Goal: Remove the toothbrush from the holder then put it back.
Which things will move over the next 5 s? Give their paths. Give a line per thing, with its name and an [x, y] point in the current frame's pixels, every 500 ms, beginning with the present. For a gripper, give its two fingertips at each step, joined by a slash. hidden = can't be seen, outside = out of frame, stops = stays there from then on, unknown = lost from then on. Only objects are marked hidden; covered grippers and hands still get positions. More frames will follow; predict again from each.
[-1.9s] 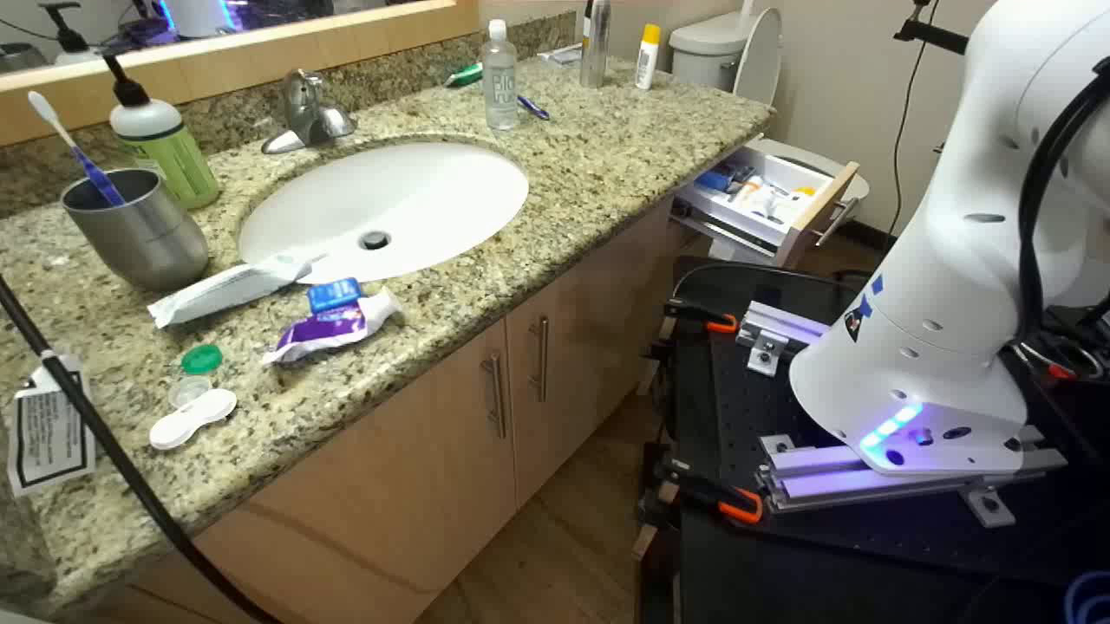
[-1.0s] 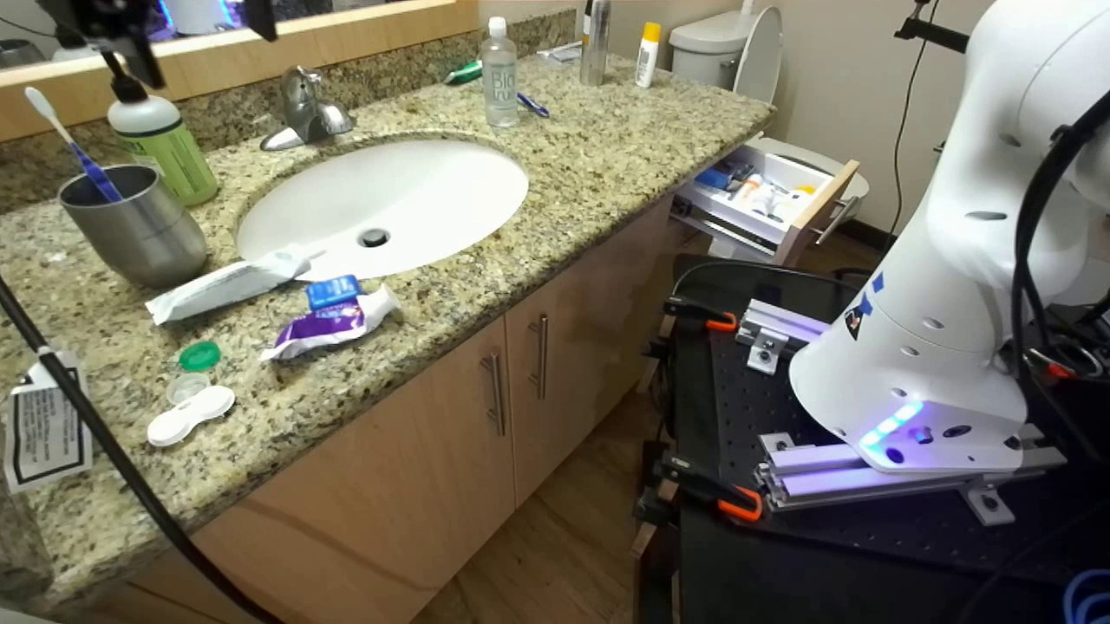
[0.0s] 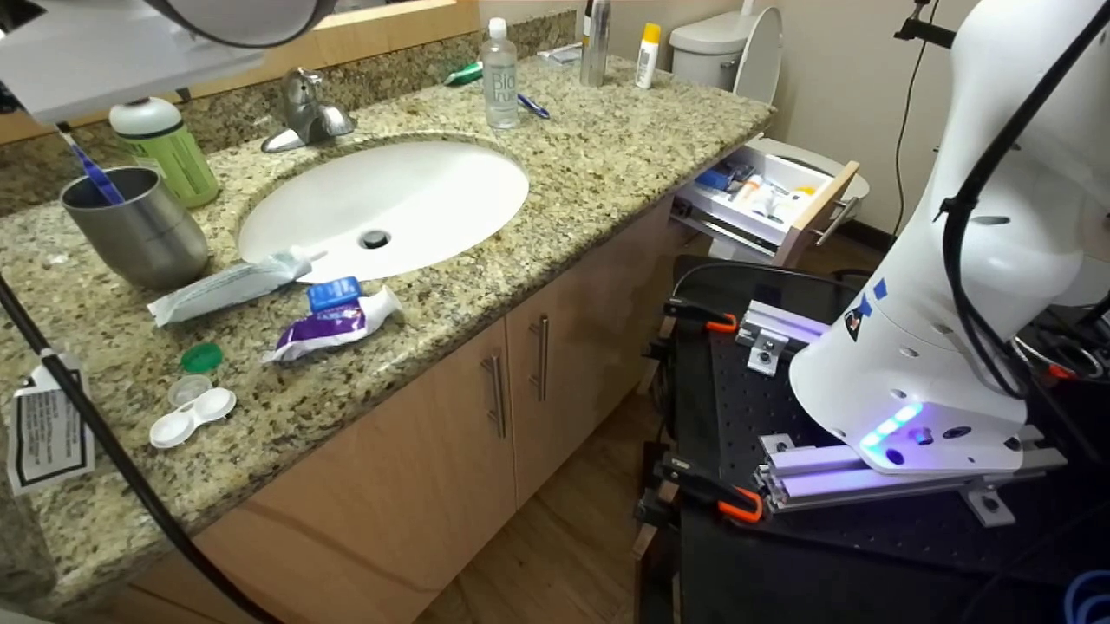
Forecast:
blue and white toothbrush: [97, 179] [97, 179] [97, 179] [97, 179] [102, 175] [98, 144] [92, 114] hidden hidden hidden hidden
gripper: [170, 88]/[61, 118] [168, 85]/[59, 113] [138, 109]/[24, 132] [150, 111]/[44, 135] [146, 126]/[64, 145] [101, 113]/[70, 119] [94, 111]/[79, 112] outside outside outside outside

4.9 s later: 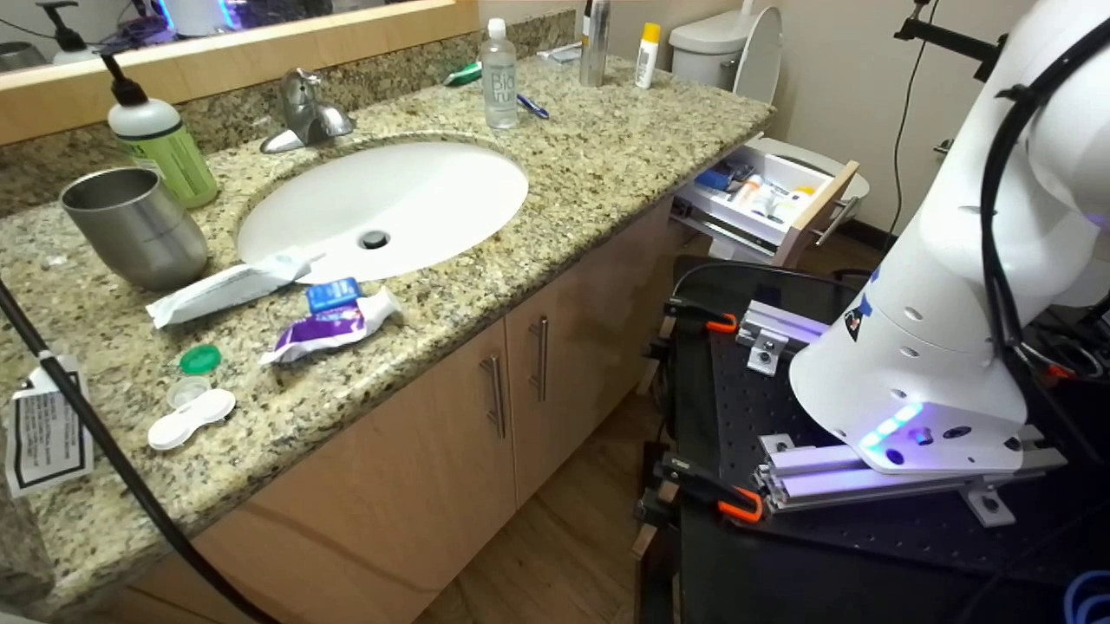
blue and white toothbrush: hidden hidden hidden [614, 110] [613, 122] [612, 135] [610, 146] stops
gripper: outside outside outside [637, 106]/[630, 105] [640, 121]/[627, 116] [626, 55]/[595, 39] outside [614, 34]/[563, 18] [611, 87]/[558, 84] [630, 80]/[578, 79] [636, 110]/[586, 101]

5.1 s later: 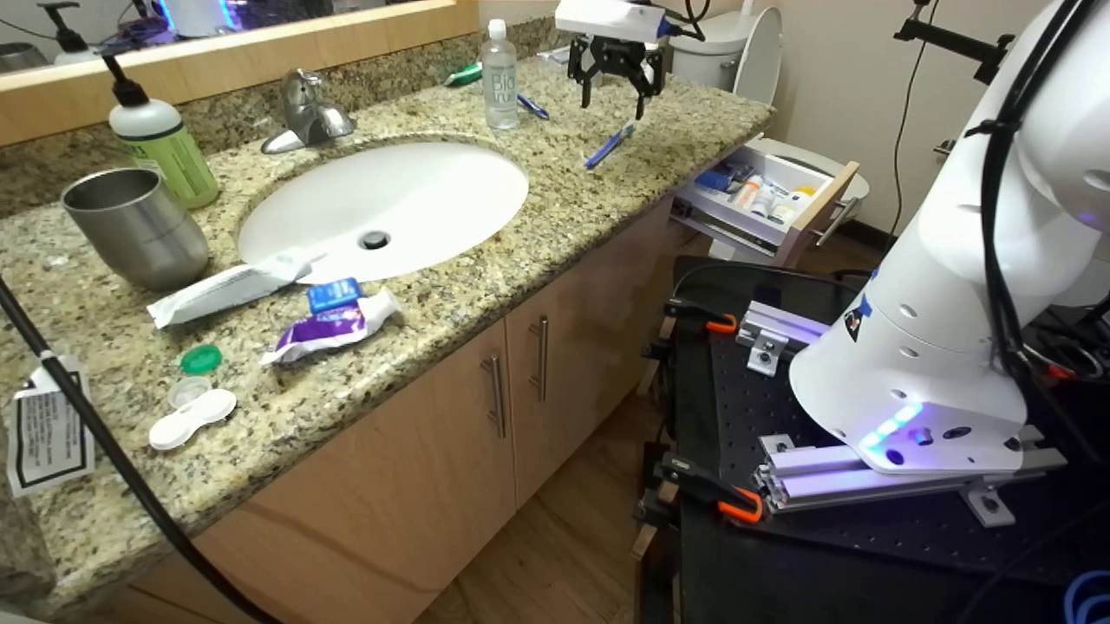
blue and white toothbrush: [610, 146] [610, 146] [610, 146] [609, 145] [597, 133] [571, 106] hidden hidden hidden hidden hidden
gripper: [637, 115]/[588, 106] [643, 129]/[597, 116] [647, 143]/[603, 133] [631, 140]/[603, 133] [609, 137]/[605, 136] [583, 74]/[579, 72] outside outside outside outside outside

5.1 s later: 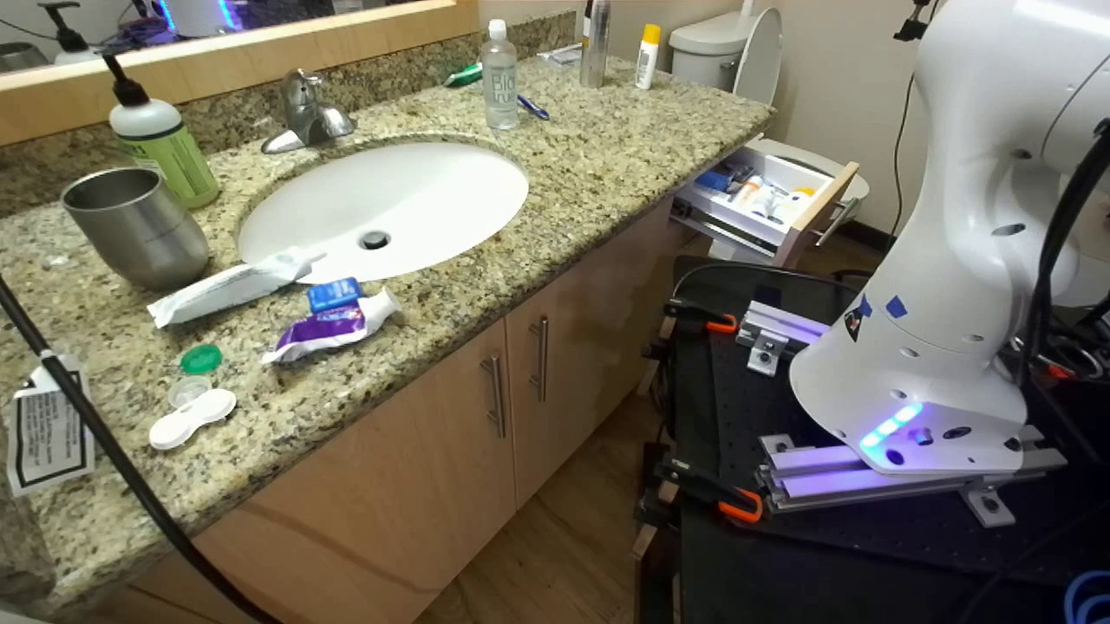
blue and white toothbrush: hidden hidden hidden [78, 35] [55, 42] [22, 61] [11, 72] [23, 69] [56, 69] [81, 72] [89, 73]
gripper: outside outside outside outside outside outside outside outside outside [38, 6]/[27, 10] [51, 10]/[41, 14]

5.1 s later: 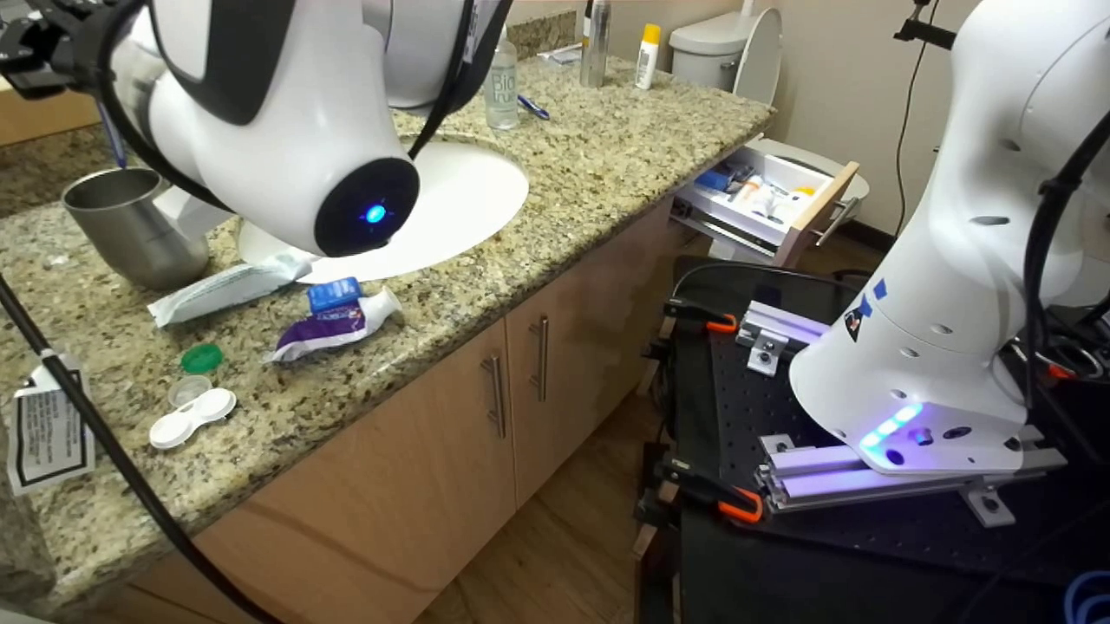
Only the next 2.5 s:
blue and white toothbrush: [90, 73] [108, 99] [109, 105] [110, 122] [110, 145] [111, 166]
gripper: [51, 10]/[40, 14] [87, 63]/[78, 67] [87, 65]/[78, 68] [84, 56]/[75, 60] [150, 81]/[94, 107] [151, 90]/[40, 124]

